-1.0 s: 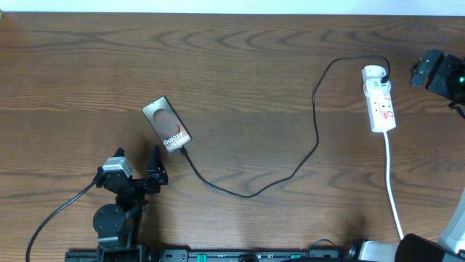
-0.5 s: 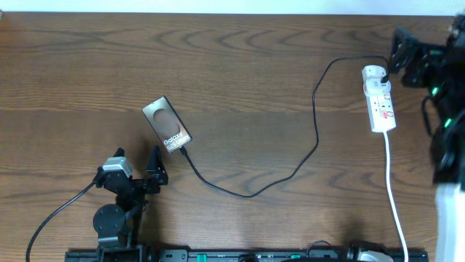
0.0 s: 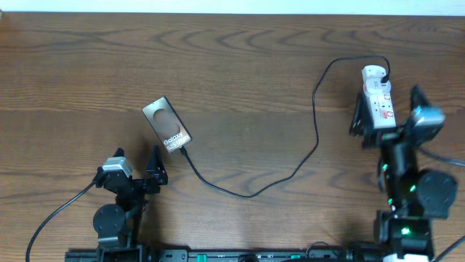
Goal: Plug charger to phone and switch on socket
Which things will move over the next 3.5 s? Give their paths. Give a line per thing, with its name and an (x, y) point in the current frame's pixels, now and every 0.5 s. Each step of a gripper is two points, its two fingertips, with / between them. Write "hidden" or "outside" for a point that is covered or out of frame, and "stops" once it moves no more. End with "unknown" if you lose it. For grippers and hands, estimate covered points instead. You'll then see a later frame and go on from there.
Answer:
robot's right gripper: (359, 95)/(408, 90) (340, 136)/(382, 132) (332, 147)/(372, 143) (328, 153)/(365, 149) (330, 151)/(369, 146) stops

